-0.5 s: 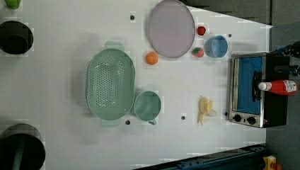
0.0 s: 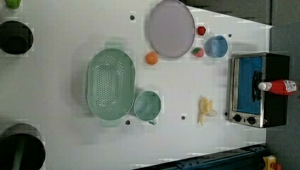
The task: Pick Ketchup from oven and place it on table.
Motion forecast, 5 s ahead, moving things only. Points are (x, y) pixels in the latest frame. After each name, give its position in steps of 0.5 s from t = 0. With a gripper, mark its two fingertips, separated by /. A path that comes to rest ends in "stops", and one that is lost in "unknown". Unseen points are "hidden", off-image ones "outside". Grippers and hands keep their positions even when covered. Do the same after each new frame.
red ketchup bottle: (279, 87) (279, 87) (279, 87) (280, 87) (281, 88) (282, 88) (285, 85) (288, 82) (299, 81) hidden (226, 88)
robot gripper: outside outside outside outside outside (287, 78)/(288, 97) (289, 76)/(291, 94) (291, 74)/(293, 91) outside outside (219, 71)/(240, 83)

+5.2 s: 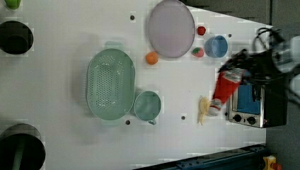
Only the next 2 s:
red ketchup bottle: (226, 88) (209, 90) (198, 94) (197, 97) (197, 98)
robot gripper: (219, 71)/(240, 83) (204, 76)/(221, 88) (195, 80)/(208, 94) (205, 77)/(218, 93) (267, 55)/(275, 72)

